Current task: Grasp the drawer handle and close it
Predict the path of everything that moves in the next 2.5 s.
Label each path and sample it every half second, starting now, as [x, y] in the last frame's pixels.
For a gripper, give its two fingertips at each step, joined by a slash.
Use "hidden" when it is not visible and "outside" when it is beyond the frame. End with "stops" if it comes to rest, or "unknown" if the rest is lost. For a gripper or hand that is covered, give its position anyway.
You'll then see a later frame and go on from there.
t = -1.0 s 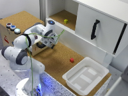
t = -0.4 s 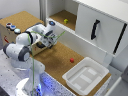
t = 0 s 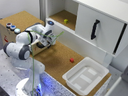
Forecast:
wooden drawer with black handle: [37, 45] [37, 45] [37, 45] [37, 45] [35, 43] [32, 42]
gripper: [50, 44]/[45, 39] [50, 44]/[46, 40] [50, 45]/[47, 42] [49, 44]/[48, 43] [47, 43]/[46, 42] [45, 42]/[44, 40]

